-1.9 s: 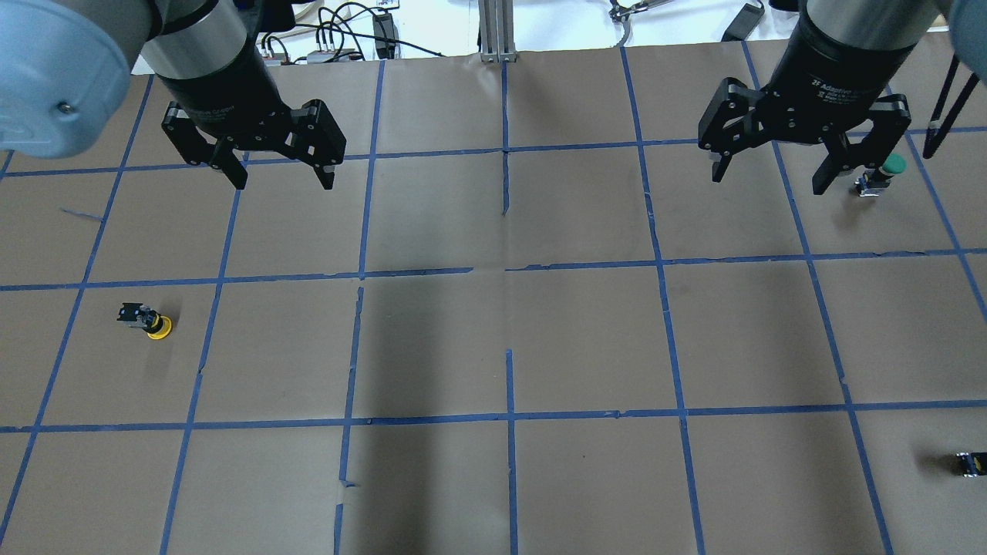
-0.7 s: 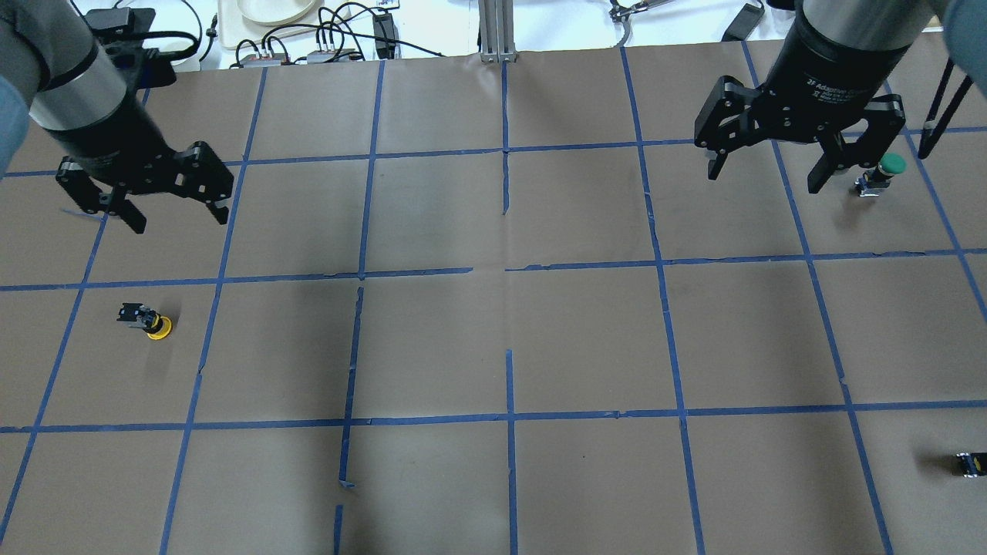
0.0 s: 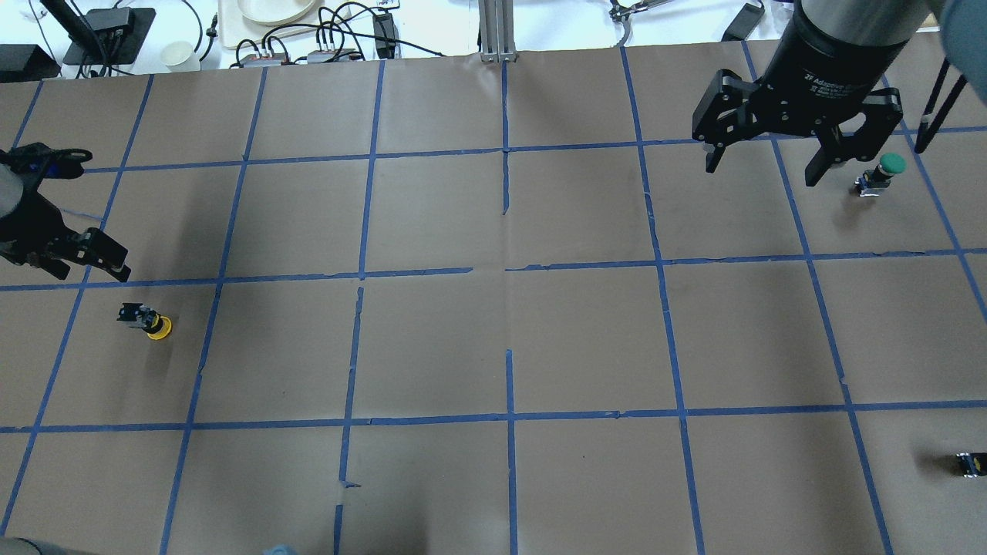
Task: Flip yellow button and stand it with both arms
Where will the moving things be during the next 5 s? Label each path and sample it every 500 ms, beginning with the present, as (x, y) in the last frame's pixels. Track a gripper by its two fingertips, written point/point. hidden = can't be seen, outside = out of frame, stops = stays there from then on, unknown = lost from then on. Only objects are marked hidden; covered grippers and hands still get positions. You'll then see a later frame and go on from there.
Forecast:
yellow push button: (145, 321) (145, 321) (145, 321) (145, 321) (202, 304) (328, 273) (444, 241) (505, 210) (527, 187) (538, 184) (540, 187)
robot's left gripper: (67, 272)/(124, 274) (98, 302)/(149, 304) (112, 310)/(157, 313) (130, 317)/(152, 318) (176, 300)/(196, 300) (315, 274)/(329, 268) (438, 243)/(451, 230) (488, 214)/(504, 199) (508, 195)/(526, 176) (519, 193)/(538, 173) (521, 194)/(540, 173)
robot's right gripper: (713, 167)/(803, 180) (693, 160)/(777, 194) (638, 181)/(706, 242) (613, 189)/(679, 255) (613, 189)/(679, 257) (607, 186)/(671, 256) (588, 176)/(644, 251) (583, 165)/(633, 243) (568, 155)/(614, 235) (555, 153)/(596, 234) (551, 159)/(587, 231)

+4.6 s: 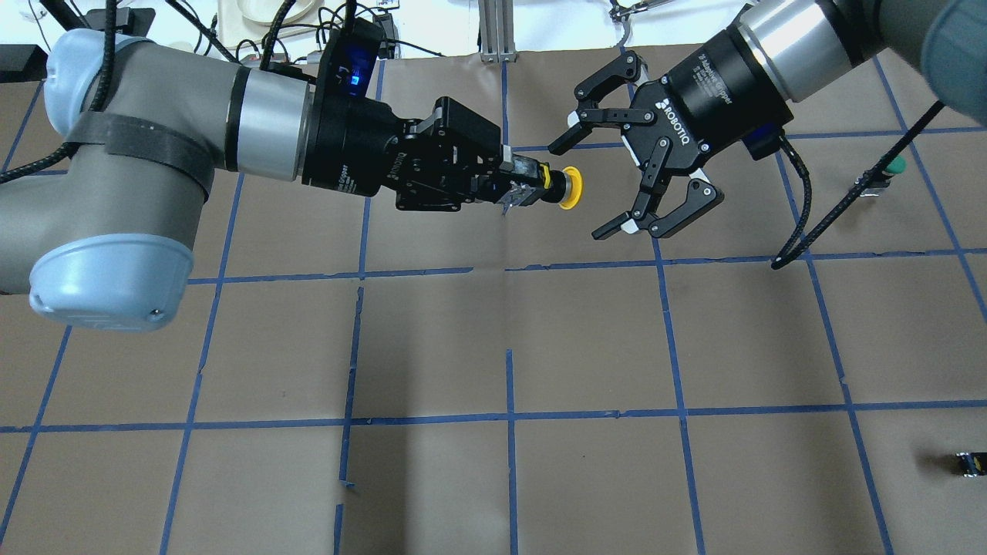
yellow push button: (540, 183) (540, 188) (541, 193) (541, 196) (540, 194) (538, 190) (540, 189) (552, 183) (587, 187) (647, 211) (723, 222)
robot's left gripper: (520, 193)/(539, 173) (521, 194)/(540, 173) (522, 204)/(541, 184) (522, 205)/(541, 185) (523, 205)/(542, 185) (523, 204)/(542, 184) (522, 205)/(542, 183) (501, 207)/(542, 161) (466, 180)/(520, 139) (389, 188)/(459, 164) (281, 183)/(358, 176)
robot's right gripper: (554, 154)/(595, 234) (550, 158)/(584, 229) (546, 156)/(577, 222) (547, 160)/(577, 223) (548, 166)/(573, 220) (550, 176)/(566, 210) (552, 175)/(568, 210) (565, 169)/(580, 203) (599, 168)/(616, 201) (650, 185)/(674, 214) (712, 193)/(743, 210)

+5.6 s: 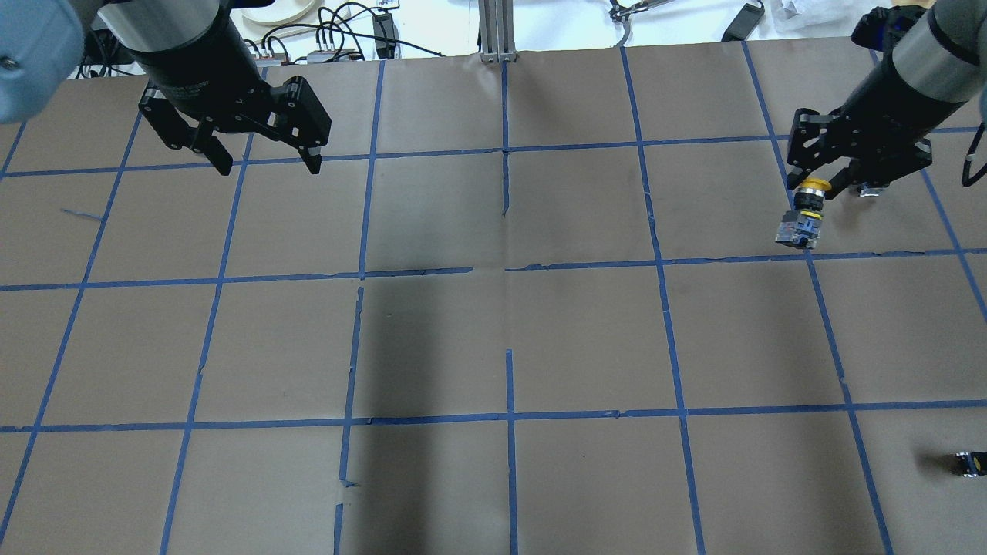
yellow push button: (804, 214) (838, 222) (872, 229) (890, 233) hidden hidden hidden hidden hidden hidden hidden
robot's right gripper: (793, 185)/(825, 194) (841, 191)/(875, 196) (871, 203)/(905, 209) (897, 205)/(931, 211) (923, 223)/(957, 234) (935, 230)/(968, 242) (942, 231)/(974, 244) (931, 232)/(960, 247) (924, 238)/(950, 254) (919, 246)/(944, 263) (917, 247)/(942, 263)

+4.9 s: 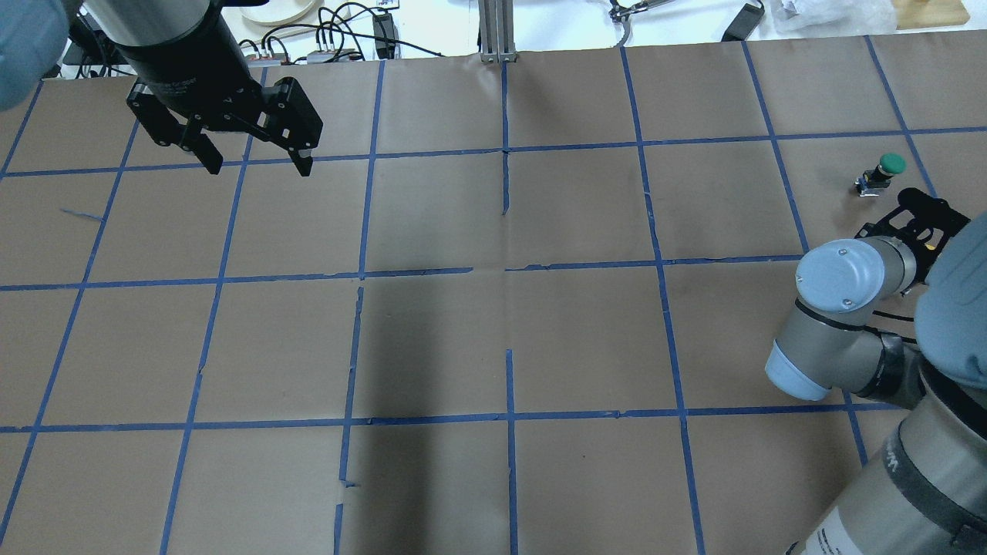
robot's right gripper: (917, 246)/(943, 263) (915, 249)/(941, 265) (912, 248)/(944, 269) (909, 251)/(948, 275) (903, 238)/(961, 272) (917, 219)/(985, 251) (932, 187)/outside (894, 180)/(975, 201) (819, 187)/(900, 204) (734, 199)/(818, 212) (695, 215)/(781, 220)

